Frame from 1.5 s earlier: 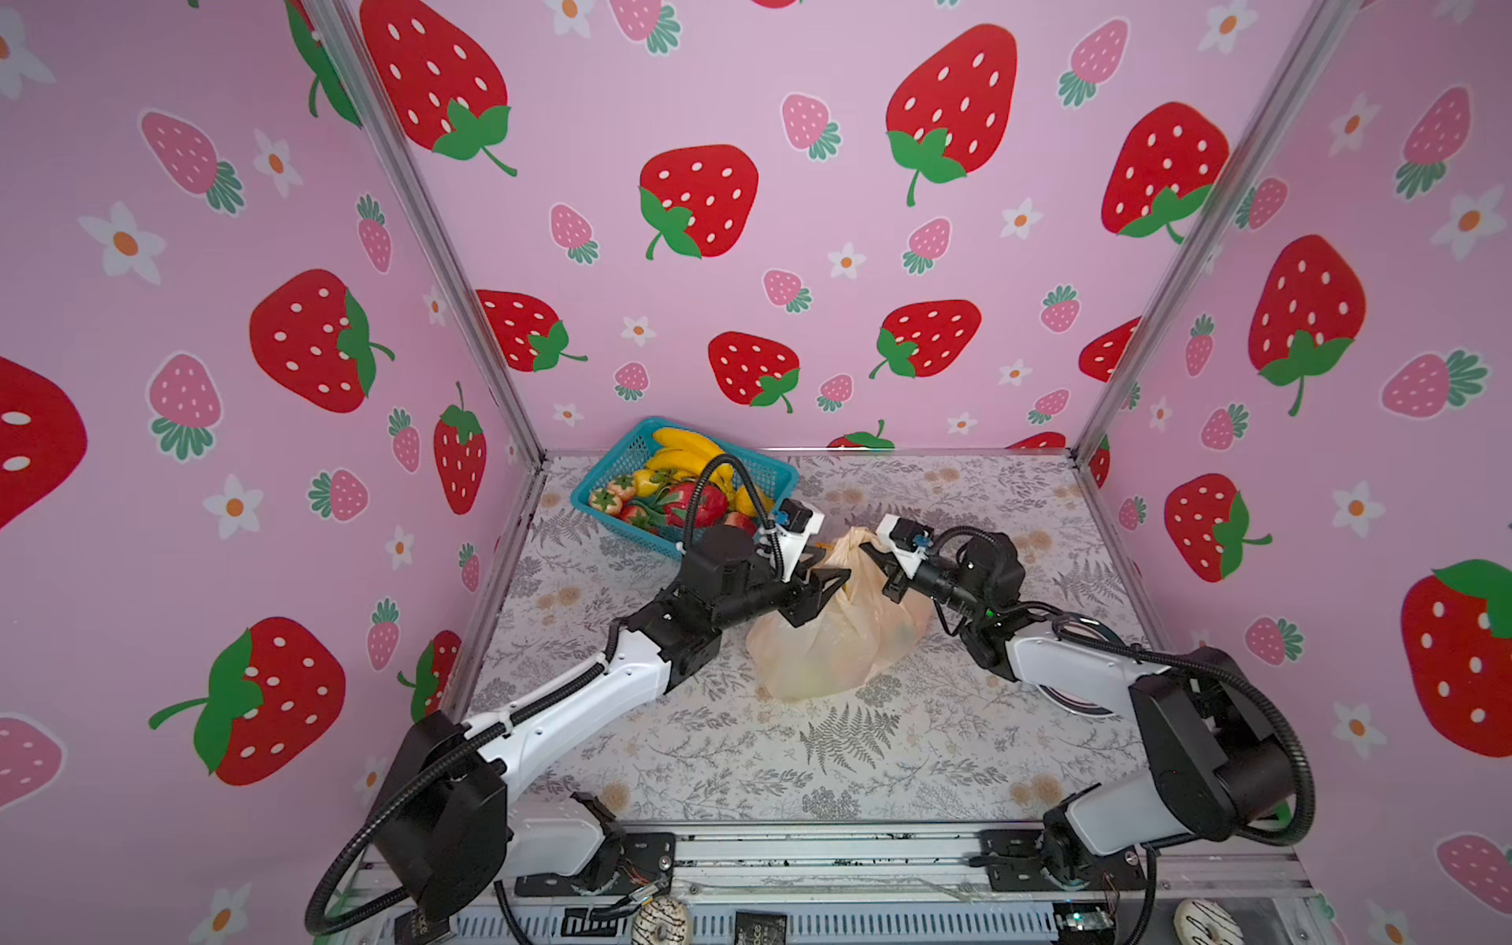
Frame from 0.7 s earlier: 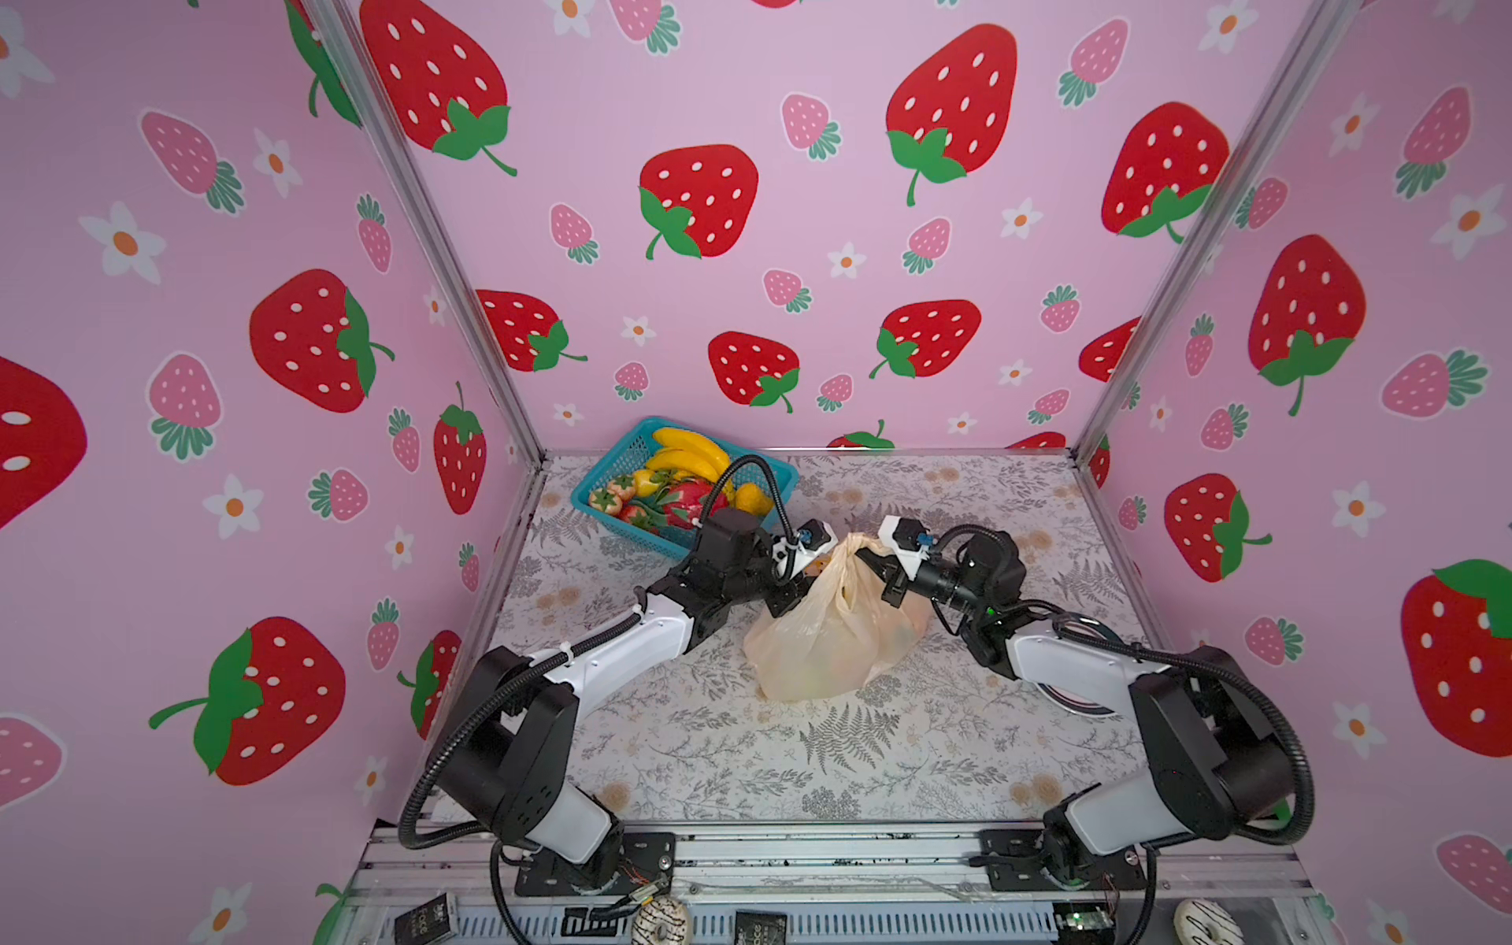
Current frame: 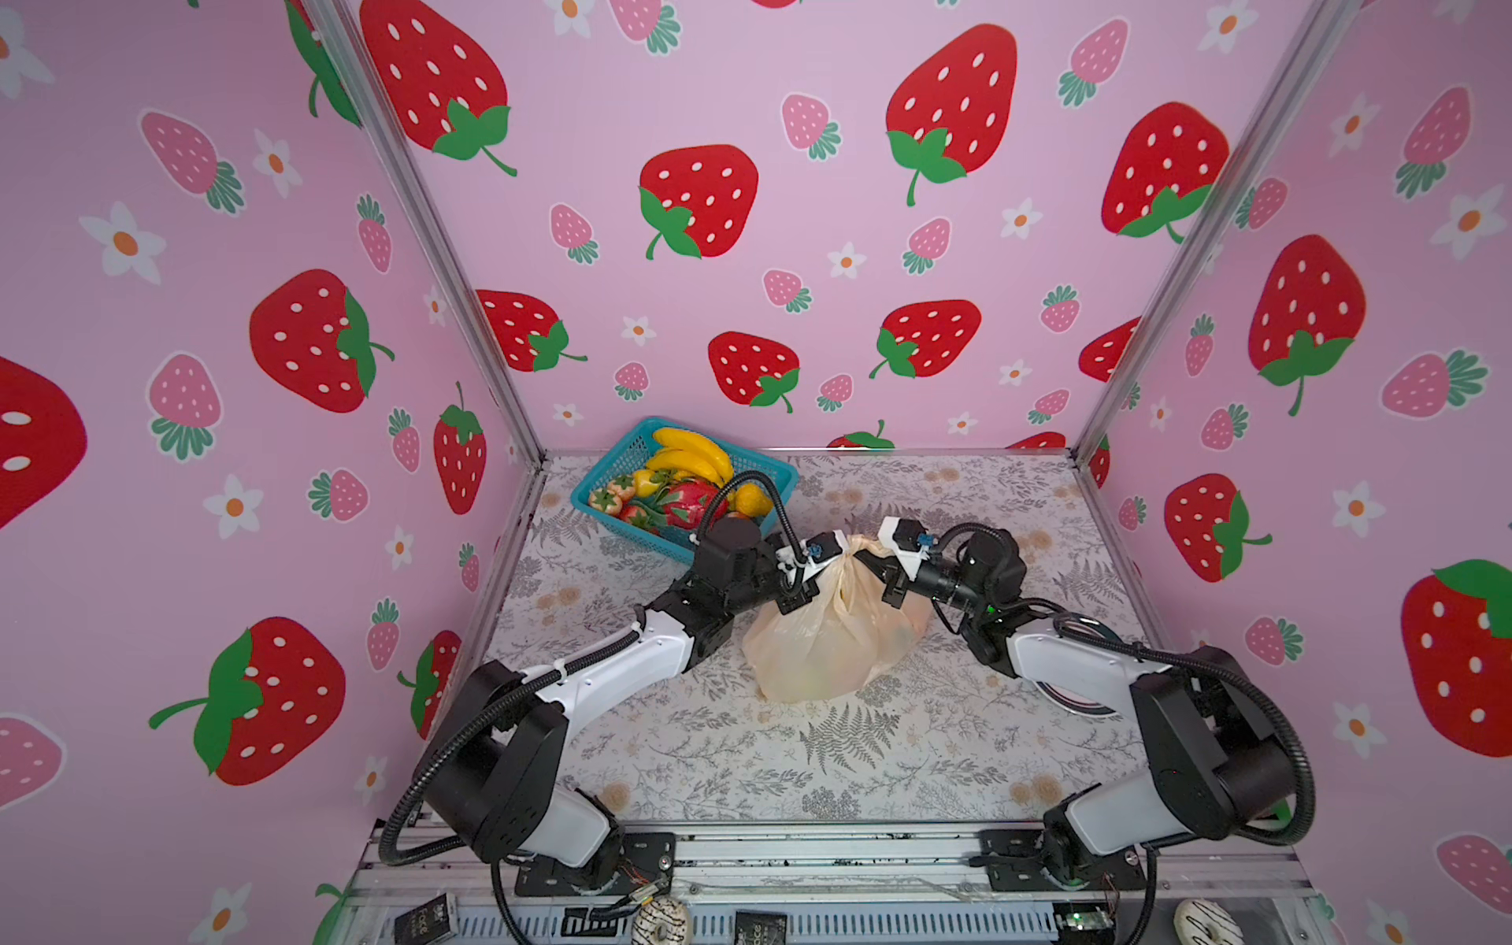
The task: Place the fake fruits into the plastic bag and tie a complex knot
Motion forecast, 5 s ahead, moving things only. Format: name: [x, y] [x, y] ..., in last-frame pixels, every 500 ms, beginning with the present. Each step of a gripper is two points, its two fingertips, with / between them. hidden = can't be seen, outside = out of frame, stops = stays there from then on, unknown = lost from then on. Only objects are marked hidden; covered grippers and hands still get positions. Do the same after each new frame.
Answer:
robot's left gripper: [834, 553]/[836, 557] [830, 553]/[830, 554] [815, 550]/[815, 551] [812, 550]/[813, 551] [813, 553]/[813, 554] [804, 549]/[804, 550] [790, 544]/[791, 544] [761, 546]/[762, 547] [759, 561]/[760, 562] [751, 565]/[752, 566] [746, 568]/[746, 569]
robot's right gripper: [845, 543]/[845, 543] [846, 542]/[846, 541] [850, 544]/[862, 526] [861, 546]/[882, 516] [858, 536]/[866, 521] [870, 528]/[870, 527] [883, 530]/[883, 530] [890, 548]/[890, 548] [903, 562]/[903, 562] stops

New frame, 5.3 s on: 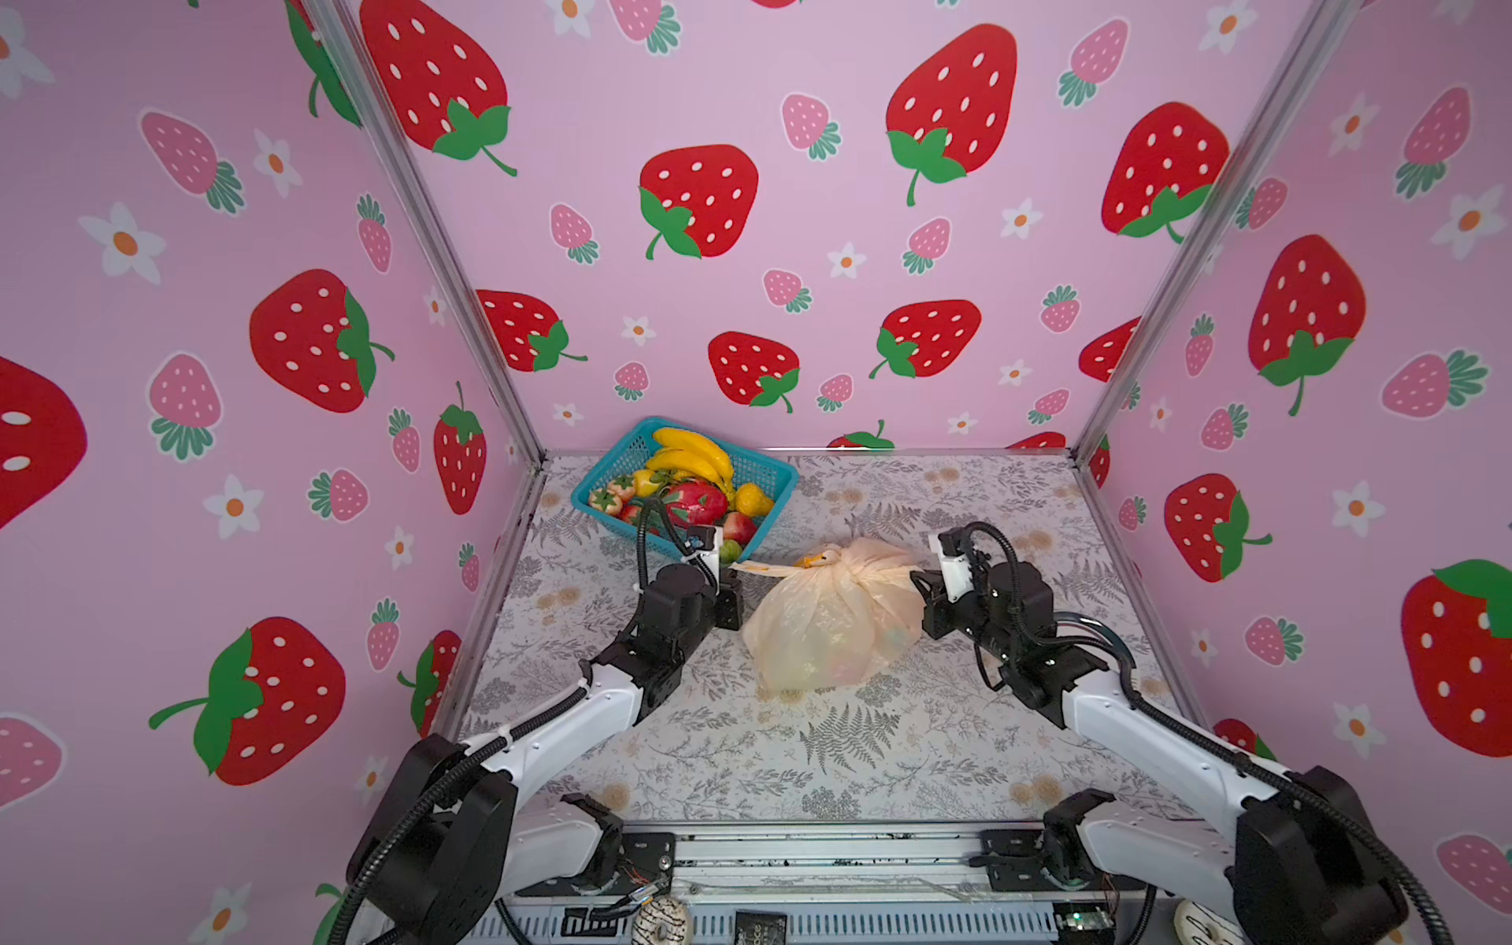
robot's left gripper: [731, 569]/[732, 570] [724, 579]/[725, 579] [718, 592]/[719, 592] [712, 597]/[713, 598] [711, 608]/[711, 608] [707, 620]/[708, 619] [685, 612]/[698, 610] [648, 596]/[681, 589] [565, 590]/[627, 573] [579, 596]/[638, 588] [595, 585]/[653, 582]
robot's right gripper: [914, 571]/[915, 571] [924, 582]/[924, 582] [924, 598]/[924, 598] [928, 601]/[928, 601] [934, 618]/[934, 618] [936, 629]/[936, 629] [952, 616]/[962, 617] [975, 560]/[1013, 559] [1008, 547]/[1068, 560] [1009, 586]/[1070, 599] [998, 575]/[1057, 581]

